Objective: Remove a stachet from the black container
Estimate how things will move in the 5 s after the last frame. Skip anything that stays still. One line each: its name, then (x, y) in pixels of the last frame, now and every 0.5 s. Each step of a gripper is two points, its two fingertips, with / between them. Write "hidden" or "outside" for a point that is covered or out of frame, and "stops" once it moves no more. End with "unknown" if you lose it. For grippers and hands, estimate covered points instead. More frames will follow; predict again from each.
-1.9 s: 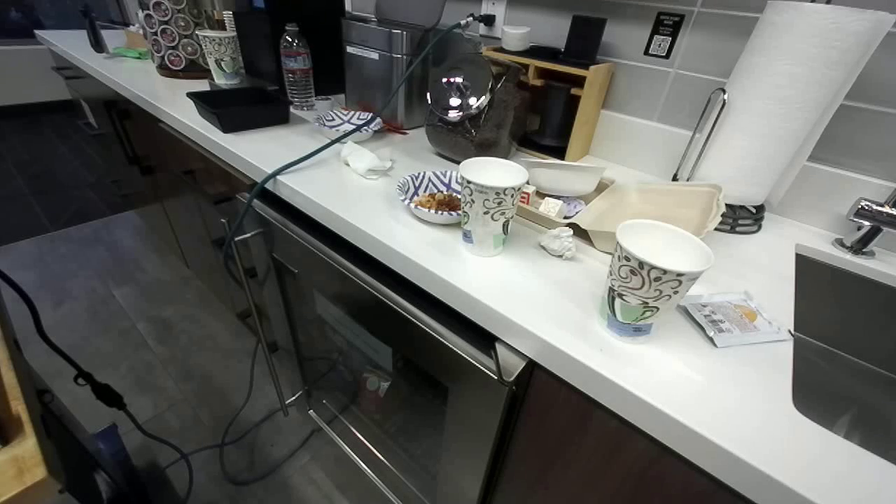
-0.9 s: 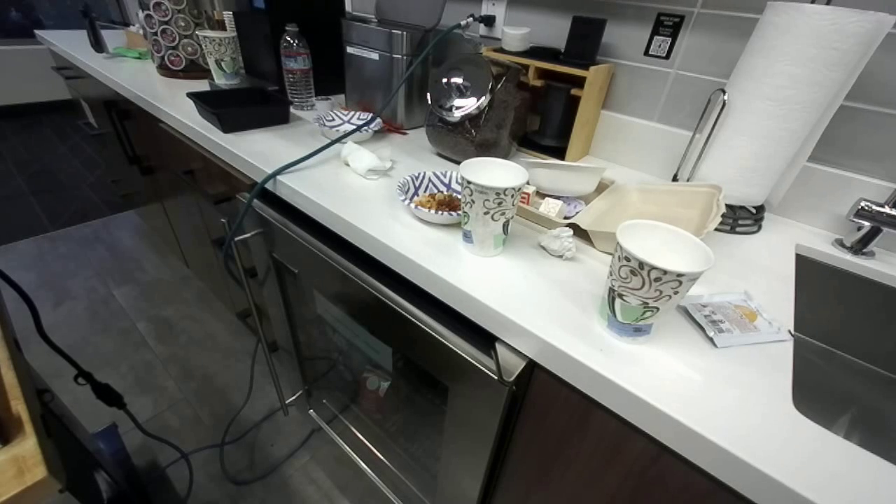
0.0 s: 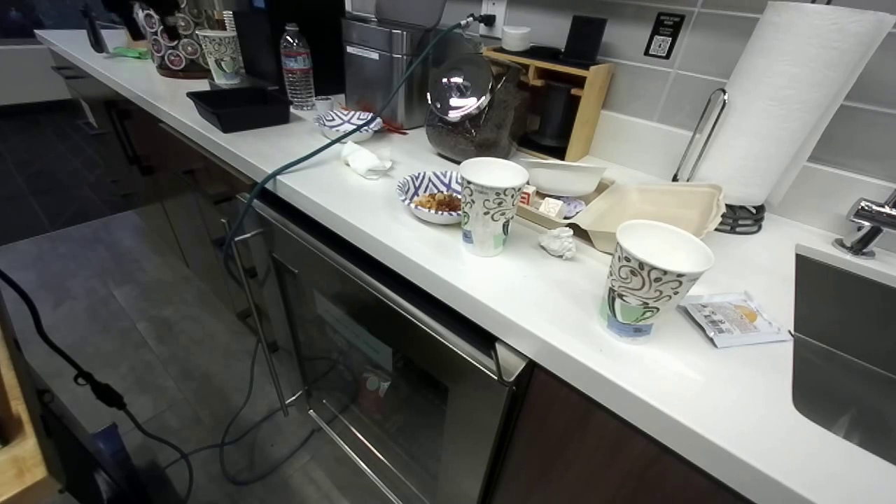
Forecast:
gripper: (176, 41)/(142, 42) (222, 86)/(192, 91) (246, 88)/(214, 95) (247, 91)/(215, 98) (266, 99)/(238, 106) (269, 110)/(240, 118) (264, 114)/(251, 117) (260, 114)/(259, 114) (261, 108)/(250, 111) (257, 110)/(226, 114) (265, 113)/(232, 117)

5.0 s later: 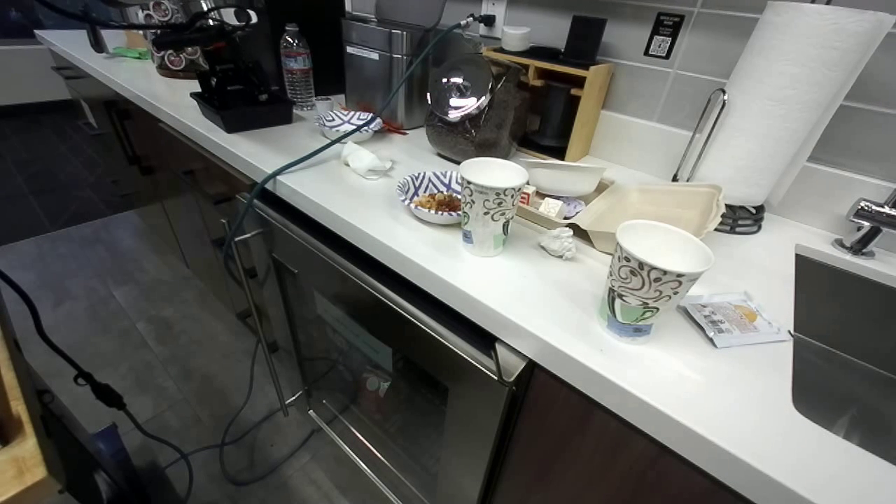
gripper: (265, 113)/(232, 117) (264, 117)/(244, 119) (243, 118)/(242, 118) (217, 108)/(217, 108) (261, 103)/(249, 101) (270, 98)/(249, 103) (259, 105)/(246, 111) (268, 109)/(258, 113) (277, 111)/(268, 116) (275, 118)/(275, 118) (264, 108)/(264, 108)

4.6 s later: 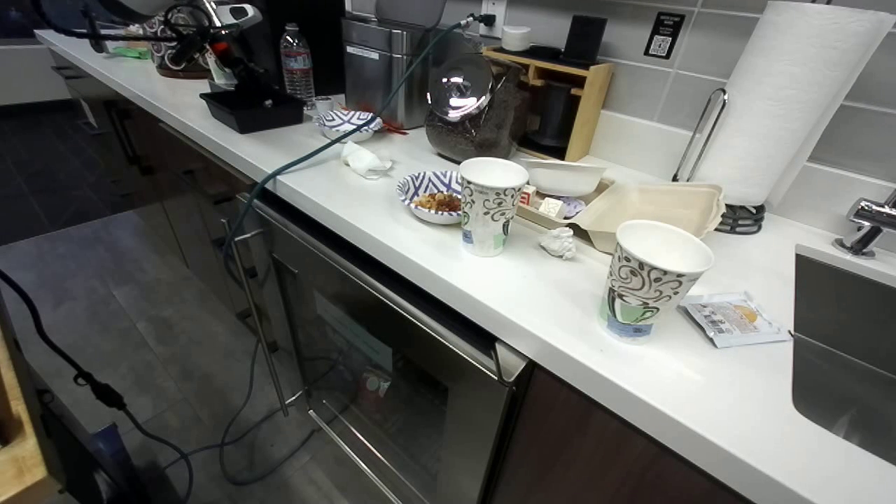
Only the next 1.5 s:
yellow sachet: hidden (262, 99) (293, 77) (325, 73)
gripper: (275, 118)/(275, 118) (259, 98)/(259, 98) (277, 58)/(276, 58) (321, 65)/(321, 65)

